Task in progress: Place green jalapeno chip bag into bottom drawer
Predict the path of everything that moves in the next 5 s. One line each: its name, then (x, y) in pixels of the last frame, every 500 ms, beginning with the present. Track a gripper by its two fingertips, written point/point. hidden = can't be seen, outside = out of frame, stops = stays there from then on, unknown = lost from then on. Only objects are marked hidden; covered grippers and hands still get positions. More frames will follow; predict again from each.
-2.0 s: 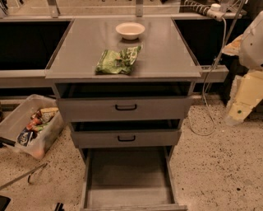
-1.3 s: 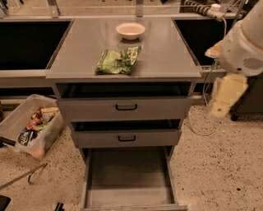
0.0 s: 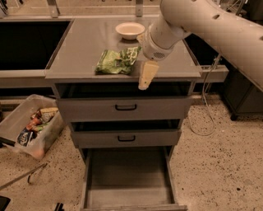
green jalapeno chip bag: (118, 61) (118, 61) (118, 61) (118, 61) (118, 61) (118, 63) (118, 65) (118, 66) (119, 64) (124, 60) (136, 49)
robot gripper: (142, 89)/(138, 39) (134, 80)/(129, 33) (126, 79)/(119, 35) (122, 79)/(113, 42) (122, 77)/(114, 50) (122, 77)/(115, 56) (121, 77)/(117, 62) (121, 77)/(117, 63) (121, 74)/(117, 61) (124, 66)/(122, 56) (134, 51)/(132, 44)

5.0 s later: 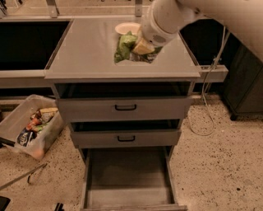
green jalapeno chip bag: (136, 49) (135, 75) (134, 90) (133, 102) (132, 121) (131, 139) (127, 149) (124, 161) (122, 168) (122, 172) (124, 172)
robot gripper: (134, 51)/(132, 44) (133, 77)/(132, 70) (133, 92)/(131, 85) (132, 104)/(131, 97) (131, 123)/(130, 116) (130, 141)/(130, 135) (128, 152)/(128, 146) (124, 166)/(124, 158) (122, 172)/(122, 165) (121, 176)/(122, 169) (123, 177)/(124, 171)

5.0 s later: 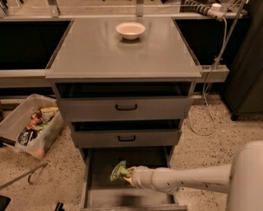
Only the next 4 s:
green jalapeno chip bag: (124, 172) (125, 172) (126, 172) (127, 174) (128, 179) (125, 186) (126, 186) stops
robot gripper: (123, 177)/(124, 171) (124, 176)/(125, 170) (125, 176)/(126, 171) (125, 178)/(127, 172) (127, 183)/(128, 177) (123, 189)/(125, 184) (123, 189)/(125, 184) (122, 190)/(125, 183) (119, 192)/(127, 181)

